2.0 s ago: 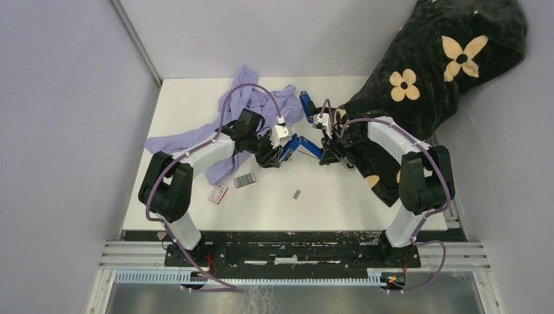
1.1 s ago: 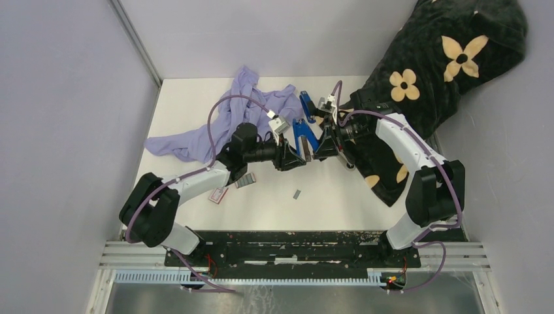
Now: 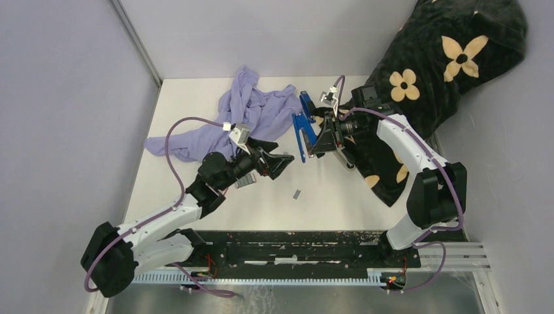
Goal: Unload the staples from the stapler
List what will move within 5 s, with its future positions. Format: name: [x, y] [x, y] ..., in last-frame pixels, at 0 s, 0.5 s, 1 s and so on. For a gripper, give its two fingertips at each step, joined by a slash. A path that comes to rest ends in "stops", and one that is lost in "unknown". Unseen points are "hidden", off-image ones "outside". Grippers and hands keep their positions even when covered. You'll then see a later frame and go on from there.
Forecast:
blue stapler: [306, 137] [308, 139] [310, 142] [311, 144] [326, 160] [344, 178] [362, 190] [367, 193] stops
robot's left gripper: [279, 144]/[293, 155] [258, 144]/[277, 150] stops
robot's right gripper: [310, 151]/[311, 148] [314, 153]/[316, 149] [318, 154]/[321, 151] [320, 156]/[323, 152] [329, 163]/[333, 159] [356, 185]/[359, 181] [375, 197]/[378, 192] [379, 200]/[383, 195] [378, 203]/[383, 195] [367, 185]/[373, 175] [329, 129]/[334, 123]

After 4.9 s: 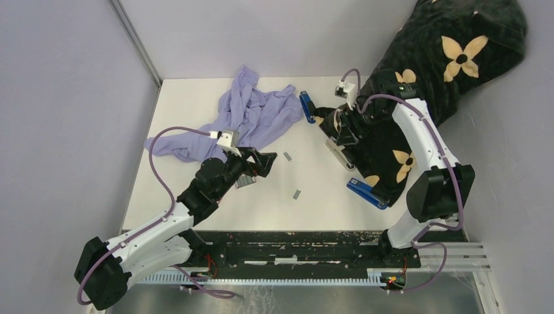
blue stapler: [307, 107] [307, 107] [307, 107] [306, 109] [308, 117] [309, 126] [308, 127] [306, 121] [305, 115] [304, 111] [301, 112]
robot's left gripper: [256, 147]/[275, 152] [254, 147]/[274, 152] [252, 150]/[273, 153] [251, 149]/[272, 152] [252, 147]/[273, 150] [258, 146]/[276, 148] [269, 144]/[283, 145] [275, 143]/[286, 145] [280, 142]/[289, 145] [296, 127]/[304, 127] [301, 122]/[305, 120]
robot's right gripper: [337, 143]/[342, 136] [310, 112]/[321, 107] [305, 110]/[319, 105] [307, 108]/[312, 106] [314, 106]/[320, 105] [317, 117]/[321, 118] [317, 129]/[320, 132] [314, 122]/[316, 124] [314, 117]/[315, 120] [313, 113]/[314, 116] [310, 114]/[311, 117]

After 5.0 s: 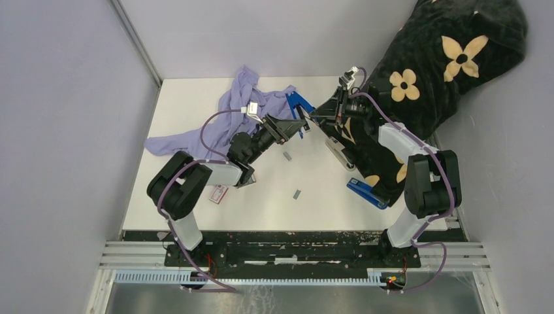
blue stapler: [301, 112] [303, 117] [304, 122] [307, 125] [307, 127] [311, 137] [309, 147] [310, 149] [314, 143] [314, 136] [313, 132]
grey staple strip: hidden hidden hidden hidden hidden hidden [294, 176] [300, 187] stops
robot's left gripper: [302, 122]/[305, 120] [304, 127]/[305, 126] [302, 132]/[304, 133] [303, 134]/[305, 137] [303, 136]/[305, 140] [301, 142]/[302, 147] [288, 151]/[290, 158] [286, 153]/[288, 160] [300, 151]/[303, 157] [308, 148]/[312, 151] [304, 142]/[313, 150]
robot's right gripper: [310, 114]/[311, 117] [310, 125]/[312, 127] [313, 139]/[317, 134] [309, 154]/[311, 148] [307, 150]/[308, 146] [319, 158]/[319, 154] [330, 165]/[330, 160] [333, 165]/[333, 160] [326, 160]/[327, 157] [321, 154]/[322, 152] [320, 149]/[321, 148]

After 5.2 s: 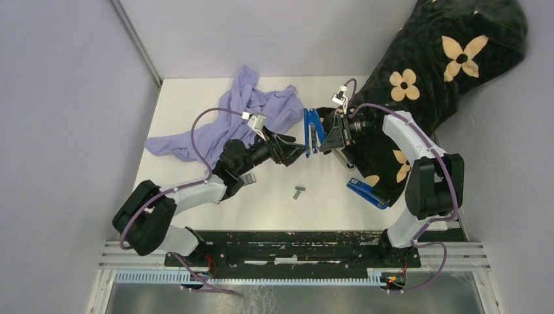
blue stapler: [313, 131] [314, 121] stops
robot's left gripper: [296, 138]/[307, 145] [249, 136]/[267, 135] [238, 143]/[257, 140] [235, 145]/[254, 142] [235, 146]/[254, 143] [235, 150]/[255, 146] [238, 159]/[258, 155] [238, 163]/[259, 160] [232, 173]/[249, 168] [233, 178]/[247, 174] [234, 182]/[247, 177]
robot's right gripper: [320, 148]/[321, 147] [321, 135]/[325, 134] [316, 131]/[322, 131] [314, 130]/[320, 130] [310, 127]/[318, 128] [310, 123]/[323, 123] [315, 128]/[323, 127] [313, 144]/[314, 140] [314, 148]/[315, 143] stops

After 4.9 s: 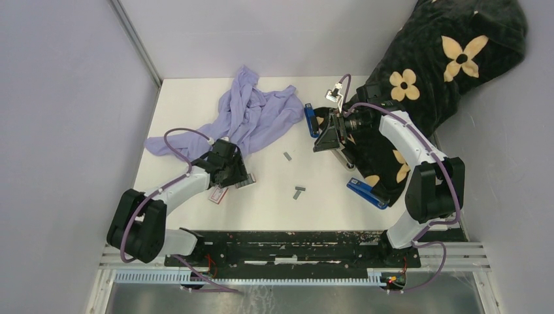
small tray of staples: [245, 180] [246, 180] [252, 179] [258, 178] stops
robot's left gripper: [234, 182]/[247, 177] [237, 183]/[250, 179] [245, 180]/[255, 176] [251, 181]/[261, 176] [248, 174]/[259, 169] [239, 156]/[258, 151] [222, 153]/[240, 147] stops
robot's right gripper: [314, 149]/[315, 144] [314, 149]/[315, 144] [313, 149]/[315, 144] [313, 150]/[315, 144] [306, 163]/[309, 155] [295, 163]/[303, 153] [282, 159]/[290, 149] [283, 156]/[289, 149] [285, 156]/[288, 152] stops

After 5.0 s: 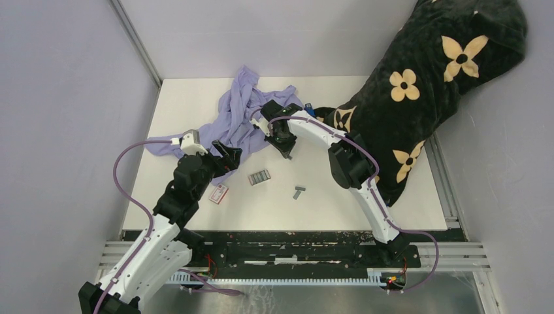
grey staple strip: [288, 156] [312, 172] [324, 172] [325, 173] [325, 173] [325, 173] [324, 166] [300, 170] [278, 173] [259, 174] [256, 177]
robot's left gripper: [220, 156]/[239, 149] [227, 156]/[245, 150] [228, 155]/[246, 150] [228, 155]/[246, 150] [228, 155]/[246, 150] [228, 156]/[247, 150] [234, 160]/[252, 154] [233, 165]/[251, 158] [235, 178]/[249, 171] [232, 184]/[245, 176] [230, 183]/[243, 175]
robot's right gripper: [286, 156]/[287, 154] [310, 170]/[311, 169] [322, 172]/[323, 170] [322, 174]/[324, 171] [321, 174]/[324, 171] [321, 172]/[322, 171] [321, 166]/[323, 164] [297, 165]/[299, 164] [269, 171]/[270, 170] [255, 171]/[257, 170] [258, 171]/[260, 170]

